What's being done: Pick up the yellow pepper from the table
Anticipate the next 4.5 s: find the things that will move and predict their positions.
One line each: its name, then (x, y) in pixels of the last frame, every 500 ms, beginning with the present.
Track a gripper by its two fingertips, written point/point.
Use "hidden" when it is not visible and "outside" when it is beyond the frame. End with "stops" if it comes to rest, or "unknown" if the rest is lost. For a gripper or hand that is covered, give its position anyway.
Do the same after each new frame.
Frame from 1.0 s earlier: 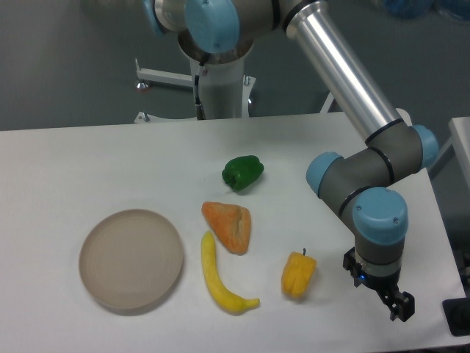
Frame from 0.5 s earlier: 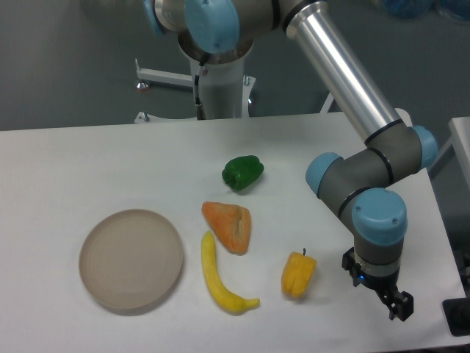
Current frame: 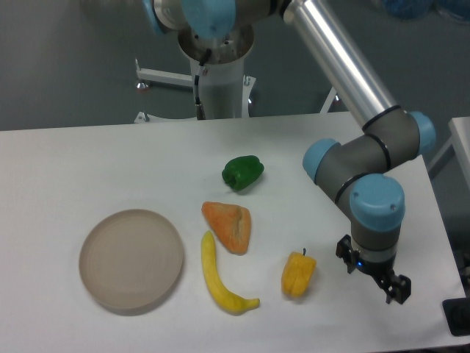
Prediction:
yellow bell pepper: (298, 274) (298, 274) (298, 274) (298, 274) (298, 274) (297, 275) (322, 264) (346, 254) (353, 252) (354, 252)
gripper: (390, 300)/(354, 272) (381, 268)/(341, 245) (346, 265)/(308, 247) (328, 268)/(291, 250) (322, 271)/(286, 253) (313, 268)/(294, 258) (327, 261)/(311, 254) (364, 246)/(349, 237) (367, 246)/(352, 237) (370, 246)/(354, 236)

